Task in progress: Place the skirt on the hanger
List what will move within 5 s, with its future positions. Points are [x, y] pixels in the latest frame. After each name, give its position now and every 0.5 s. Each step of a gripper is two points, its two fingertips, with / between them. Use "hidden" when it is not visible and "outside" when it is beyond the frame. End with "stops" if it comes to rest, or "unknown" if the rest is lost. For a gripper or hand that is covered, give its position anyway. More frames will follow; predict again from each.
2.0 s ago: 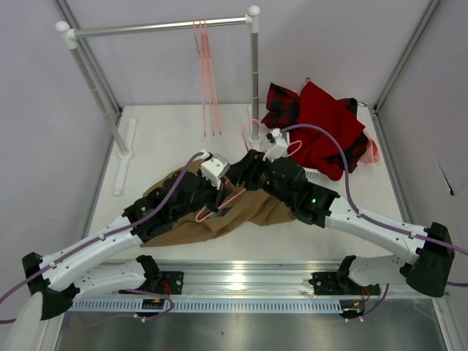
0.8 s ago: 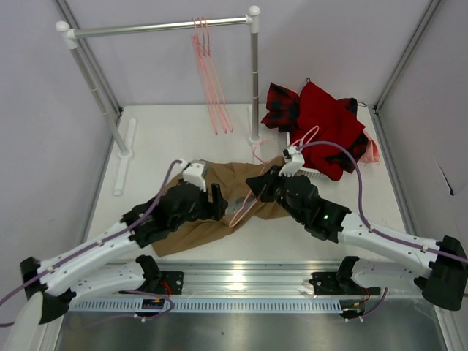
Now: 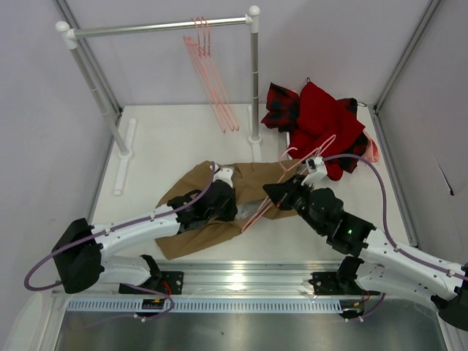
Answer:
brown skirt: [222, 205] [222, 205] [226, 209] [229, 211] [233, 212] [235, 212] [235, 212] [235, 211] [236, 212] [237, 212] [239, 212]
pink wire hanger: [288, 179] [292, 190] [296, 193] [300, 194] [303, 194] [305, 192] [307, 190] stops
robot's left gripper: [233, 210]/[236, 211] [228, 237]/[228, 237] [226, 240]/[232, 242] [224, 225]/[234, 229] [250, 241]/[254, 244] [262, 245]/[271, 253] [267, 241]/[276, 247] [262, 238]/[271, 241] [250, 238]/[261, 242] [249, 236]/[260, 240] [261, 237]/[271, 241]
robot's right gripper: [265, 185]/[265, 185] [272, 193]/[272, 193] [274, 194]/[274, 194] [277, 196]/[277, 196] [284, 198]/[284, 198] [282, 194]/[282, 194] [282, 191]/[282, 191] [283, 190]/[283, 190] [282, 189]/[282, 189] stops

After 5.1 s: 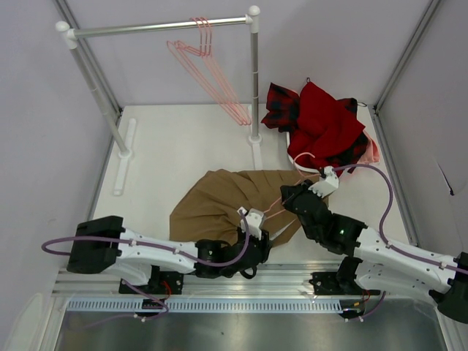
robot's left gripper: [263, 237]/[272, 241] [272, 242]/[282, 247] [272, 238]/[282, 242] [270, 235]/[281, 239] [265, 234]/[277, 238] [266, 232]/[281, 237] [248, 212]/[261, 222] [268, 213]/[276, 224] [281, 202]/[286, 209] [284, 204]/[284, 204] [282, 204]/[282, 204]
robot's right gripper: [284, 186]/[284, 186] [286, 186]/[286, 186] [288, 186]/[288, 186] [287, 186]/[287, 186] [286, 187]/[286, 187] [286, 187]/[286, 187] [285, 188]/[285, 188] [285, 188]/[285, 188] [285, 188]/[285, 188] [284, 189]/[285, 189] [286, 198]/[299, 205]

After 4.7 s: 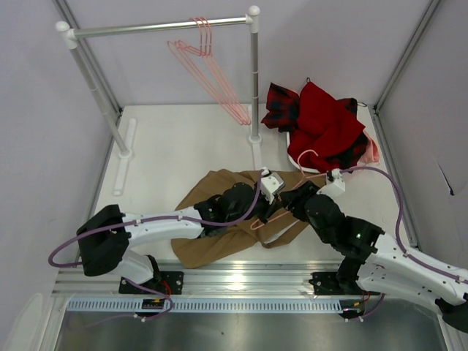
robot's right gripper: [282, 193]/[292, 199] [284, 211]/[295, 214] [278, 233]/[285, 232] [278, 236]/[285, 235] [275, 236]/[279, 236] [271, 234]/[271, 234] [268, 239]/[268, 239] [286, 234]/[291, 235] [278, 236]/[285, 238] [276, 239]/[281, 240] [274, 241]/[277, 242]

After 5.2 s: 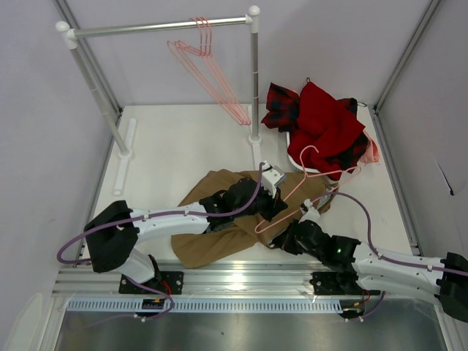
pink wire hanger: [306, 189] [306, 187] [307, 185] [309, 183] [309, 185] [310, 181] [309, 181] [308, 180] [307, 180] [301, 181] [280, 174]
robot's left gripper: [287, 205]/[287, 205] [287, 204]/[287, 204] [289, 202]/[289, 202] [295, 199]/[295, 199] [295, 200]/[295, 200] [293, 198]/[293, 198] [295, 201]/[295, 201] [292, 199]/[292, 199] [291, 199]/[291, 199] [286, 199]/[286, 199] [261, 189]/[261, 189]
robot's right gripper: [274, 240]/[274, 240] [272, 237]/[272, 237] [265, 242]/[265, 242] [262, 234]/[262, 234] [265, 228]/[265, 228] [272, 226]/[272, 226] [274, 221]/[274, 221] [279, 216]/[279, 216] [283, 210]/[283, 210] [272, 216]/[292, 208] [310, 201]/[333, 202]

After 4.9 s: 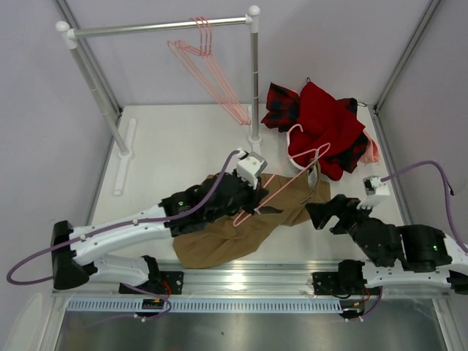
brown skirt: [244, 213] [235, 212] [217, 217] [198, 208] [169, 185] [151, 170] [150, 160] [148, 155] stops
pink wire hanger: [285, 176] [236, 174] [188, 187] [155, 170] [134, 128] [119, 94] [121, 80] [115, 76] [103, 76] [102, 83] [104, 87]
robot's left gripper: [267, 190]/[267, 190] [216, 180]/[216, 180] [177, 205]/[177, 205] [152, 183]/[152, 183] [131, 139]/[131, 139] [108, 105]/[108, 105] [112, 95]/[112, 95] [112, 89]/[112, 89] [101, 88]/[101, 88] [101, 101]/[101, 101] [82, 98]/[115, 94]
robot's right gripper: [306, 204]/[329, 204] [302, 192]/[330, 192] [280, 172]/[306, 174] [269, 170]/[295, 172] [278, 161]/[302, 167] [283, 153]/[306, 160] [279, 148]/[302, 151] [279, 146]/[302, 149] [280, 145]/[303, 149] [283, 144]/[305, 148] [284, 132]/[307, 136]

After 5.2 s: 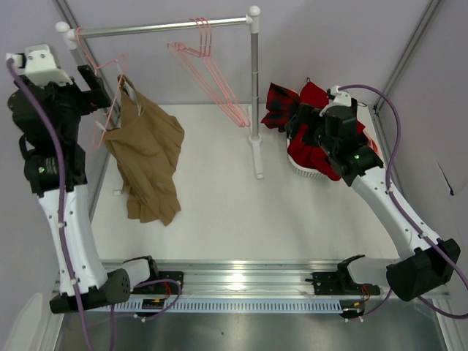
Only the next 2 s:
robot's left gripper: [62, 85]/[100, 78] [147, 118]/[175, 123] [169, 177]/[192, 178] [166, 175]/[190, 174] [165, 175]/[188, 173]
robot's right gripper: [287, 125]/[312, 130] [307, 102]/[334, 107] [302, 162]/[325, 164] [301, 166]/[323, 171] [304, 163]/[327, 169]

